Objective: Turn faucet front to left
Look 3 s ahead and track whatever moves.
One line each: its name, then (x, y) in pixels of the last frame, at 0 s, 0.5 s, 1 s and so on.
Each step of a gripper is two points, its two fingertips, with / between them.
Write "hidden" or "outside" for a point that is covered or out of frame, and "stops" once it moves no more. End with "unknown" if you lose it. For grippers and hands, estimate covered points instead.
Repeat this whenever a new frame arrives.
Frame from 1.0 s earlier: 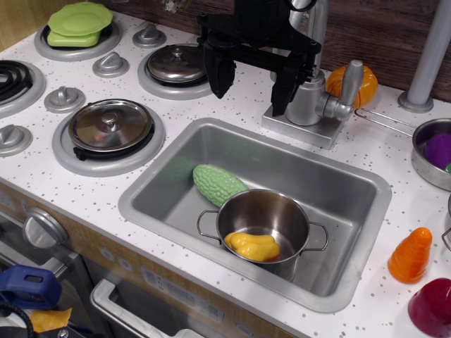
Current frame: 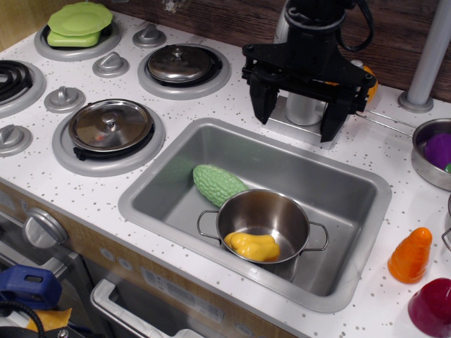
gray curved faucet spout: (299, 31) (299, 31) (298, 31) (287, 24) (282, 20) (279, 17) (278, 14)
black robot gripper: (264, 123)/(325, 142) (287, 105)/(347, 124) (298, 98)/(356, 119) (276, 85)/(327, 106) (257, 82)/(303, 105) (256, 77)/(299, 100) (253, 66)/(291, 89)

